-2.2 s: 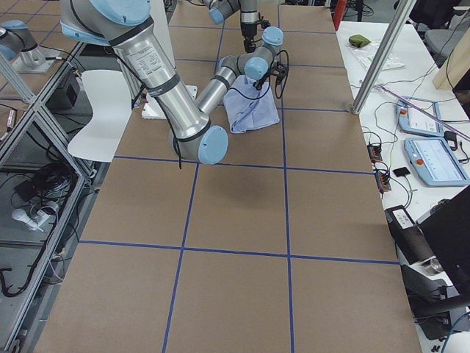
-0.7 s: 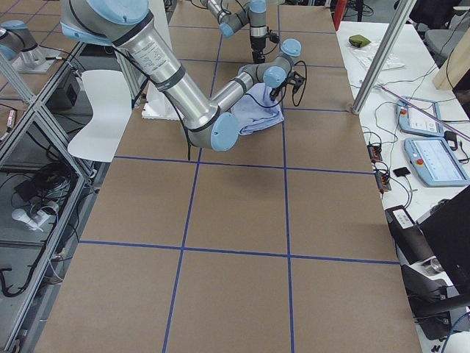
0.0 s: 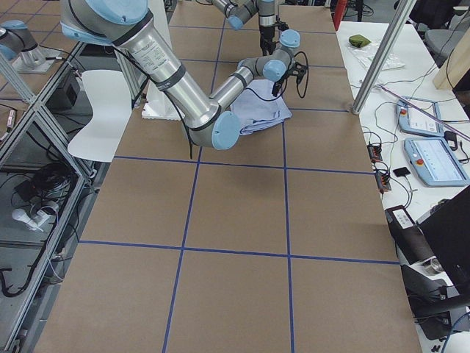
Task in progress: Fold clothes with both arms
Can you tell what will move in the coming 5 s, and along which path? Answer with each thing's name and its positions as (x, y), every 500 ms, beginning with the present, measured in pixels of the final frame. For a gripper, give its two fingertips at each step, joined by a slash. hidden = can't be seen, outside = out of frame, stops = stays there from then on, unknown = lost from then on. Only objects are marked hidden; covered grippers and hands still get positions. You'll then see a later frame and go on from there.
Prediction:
robot's left gripper: (265, 58)/(271, 63) (274, 47)/(277, 52) (287, 22)/(286, 29) outside/(284, 4) outside outside outside outside stops
robot's right gripper: (281, 83)/(275, 96) (296, 95)/(293, 110) (311, 128)/(313, 144) (307, 178)/(315, 198) (285, 215)/(292, 239) (275, 230)/(280, 256) (272, 235)/(275, 262) (271, 234)/(273, 261) (264, 222)/(263, 249) (247, 220)/(244, 246) (245, 226)/(243, 253)

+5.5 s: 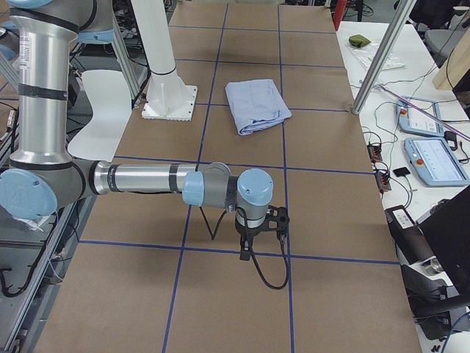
robot's right gripper: (247, 228)/(245, 255) (249, 223)/(247, 249) stops

